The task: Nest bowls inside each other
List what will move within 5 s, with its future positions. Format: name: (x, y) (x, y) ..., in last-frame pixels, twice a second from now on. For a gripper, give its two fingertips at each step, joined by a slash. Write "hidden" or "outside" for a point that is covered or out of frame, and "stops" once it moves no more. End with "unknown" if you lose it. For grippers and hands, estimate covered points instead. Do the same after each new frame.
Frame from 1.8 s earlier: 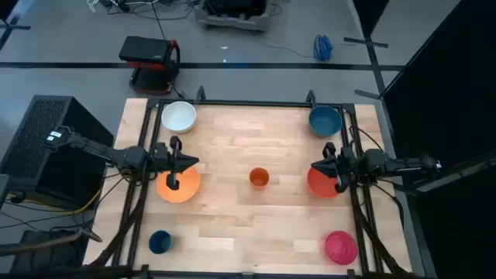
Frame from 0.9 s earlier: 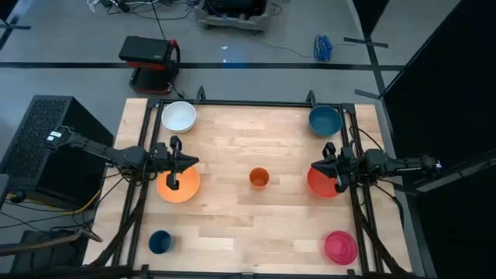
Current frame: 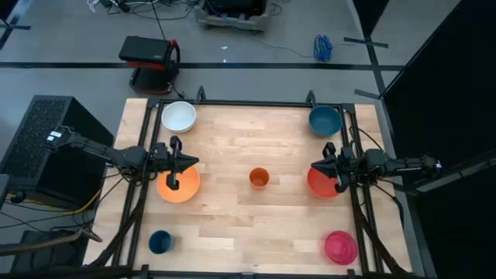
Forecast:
robot's left gripper: (199, 161)/(199, 161) (199, 161)/(199, 161) (199, 160)/(199, 160) (199, 160)/(199, 160) (199, 160)/(199, 160) (199, 160)/(199, 160) (199, 159)/(199, 159) (199, 157)/(199, 157) (199, 154)/(199, 154) (196, 145)/(196, 146) (186, 145)/(188, 148)
robot's right gripper: (312, 165)/(312, 165) (312, 165)/(312, 165) (312, 165)/(312, 165) (312, 165)/(312, 165) (312, 164)/(312, 164) (312, 161)/(312, 161) (313, 156)/(313, 156) (314, 153)/(314, 153) (314, 151)/(314, 151) (317, 147)/(317, 147) (322, 142)/(322, 142)

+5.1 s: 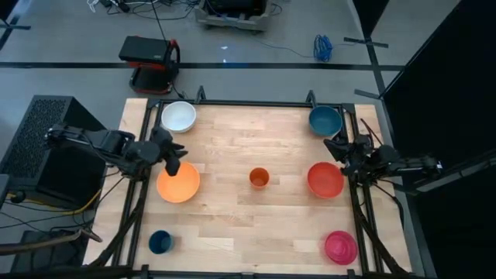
orange bowl: (178, 182) (178, 182) (178, 182) (178, 182) (178, 182) (178, 182) (182, 184) (194, 184) (210, 178) (222, 175) (222, 176)
robot's left gripper: (185, 148)/(188, 153) (184, 149)/(190, 158) (176, 155)/(183, 168) (172, 157)/(178, 173) (171, 158)/(177, 172) (172, 164)/(177, 174) (174, 168)/(176, 170) (186, 167)/(186, 167) (200, 160)/(200, 160) (208, 162)/(208, 162) (211, 164)/(212, 165)

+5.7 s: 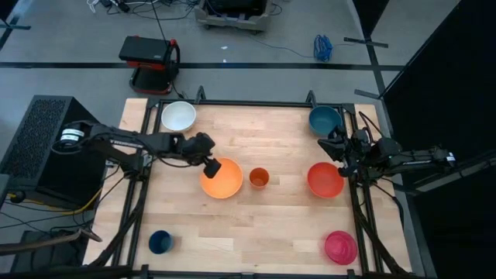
robot's left gripper: (216, 149)/(224, 158) (207, 115)/(217, 127) (189, 104)/(202, 114) (180, 107)/(192, 118) (179, 115)/(191, 126) (182, 119)/(193, 130) (184, 124)/(192, 133) (185, 127)/(187, 128) (186, 128)/(187, 128) (194, 121)/(194, 121) (209, 135)/(209, 135)

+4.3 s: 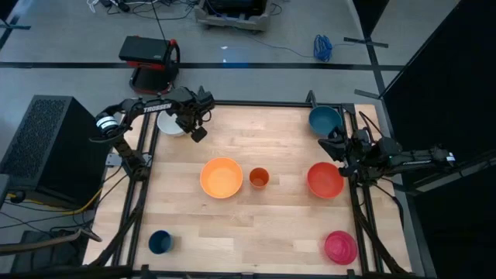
white bowl: (174, 120) hidden hidden (223, 160) (221, 165) (224, 170) (225, 172) (219, 174) (215, 179) stops
robot's left gripper: (187, 129)/(187, 129) (205, 127)/(205, 127) (211, 153)/(211, 153) (215, 174)/(215, 174) (215, 181)/(215, 181) (218, 185)/(218, 185) (222, 188)/(222, 188) (216, 192)/(216, 194) (218, 188)/(217, 199) (227, 182)/(226, 199) (246, 167)/(246, 186)

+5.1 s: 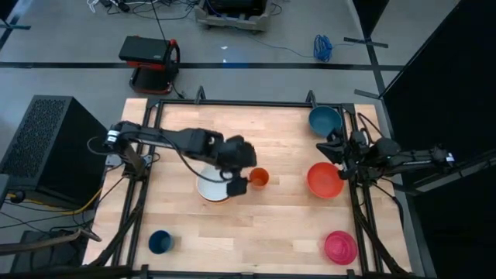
robot's left gripper: (250, 162)/(251, 179) (256, 149)/(258, 164) (239, 136)/(242, 149) (234, 136)/(236, 147) stops
robot's right gripper: (318, 145)/(318, 145) (326, 146)/(326, 146) (330, 150)/(330, 150) (332, 162)/(332, 162) (338, 168)/(338, 167) (330, 169)/(333, 163) (323, 171)/(327, 164) (317, 171)/(324, 162) (311, 169)/(320, 160) (308, 170)/(316, 163) (306, 173)/(313, 167)

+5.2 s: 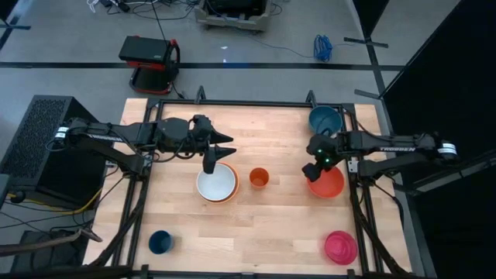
red bowl: (325, 180) (325, 180) (325, 180) (322, 176) (315, 169) (308, 158) (296, 141) (271, 139) (245, 143) (233, 152) (226, 159)
robot's left gripper: (233, 140)/(235, 150) (232, 142)/(234, 152) (231, 142)/(232, 151) (230, 142)/(232, 151) (230, 142)/(232, 151) (230, 142)/(232, 151) (230, 139)/(232, 148) (216, 119)/(218, 128) (206, 112)/(209, 120) (201, 109)/(204, 117) (188, 100)/(191, 108)
robot's right gripper: (305, 176)/(313, 170) (304, 178)/(312, 173) (303, 179)/(311, 174) (304, 176)/(306, 176) (304, 175)/(304, 175) (299, 164)/(299, 164) (291, 148)/(291, 148) (271, 144)/(271, 144) (249, 150)/(249, 150) (235, 163)/(235, 163) (231, 163)/(231, 163)

